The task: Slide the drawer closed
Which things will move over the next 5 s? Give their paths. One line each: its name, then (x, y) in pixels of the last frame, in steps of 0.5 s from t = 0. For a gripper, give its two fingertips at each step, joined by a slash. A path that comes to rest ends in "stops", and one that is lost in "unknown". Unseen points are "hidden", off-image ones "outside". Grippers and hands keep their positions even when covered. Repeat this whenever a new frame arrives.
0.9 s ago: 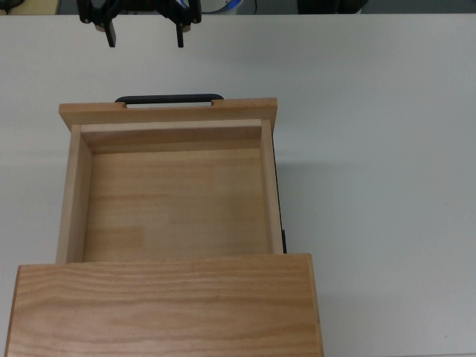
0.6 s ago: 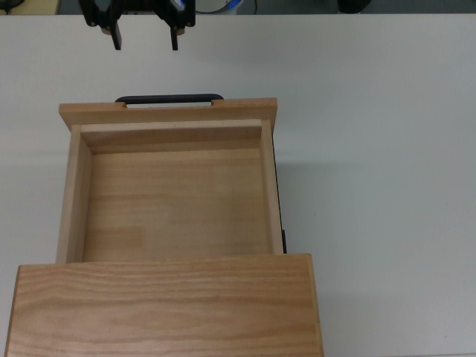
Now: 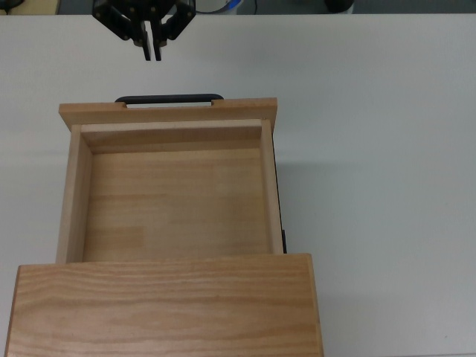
wooden drawer with black handle: (171, 189) (171, 189) (171, 191) (170, 245) (168, 305) (167, 344) stops
gripper: (148, 56)/(159, 56) (165, 76)/(166, 76) (172, 97)/(173, 97) (168, 147)/(168, 147) (162, 233)/(163, 233) (161, 270)/(161, 270) (156, 234)/(157, 234) (155, 117)/(156, 118) (149, 40)/(164, 41) (129, 35)/(178, 38) (121, 31)/(183, 35)

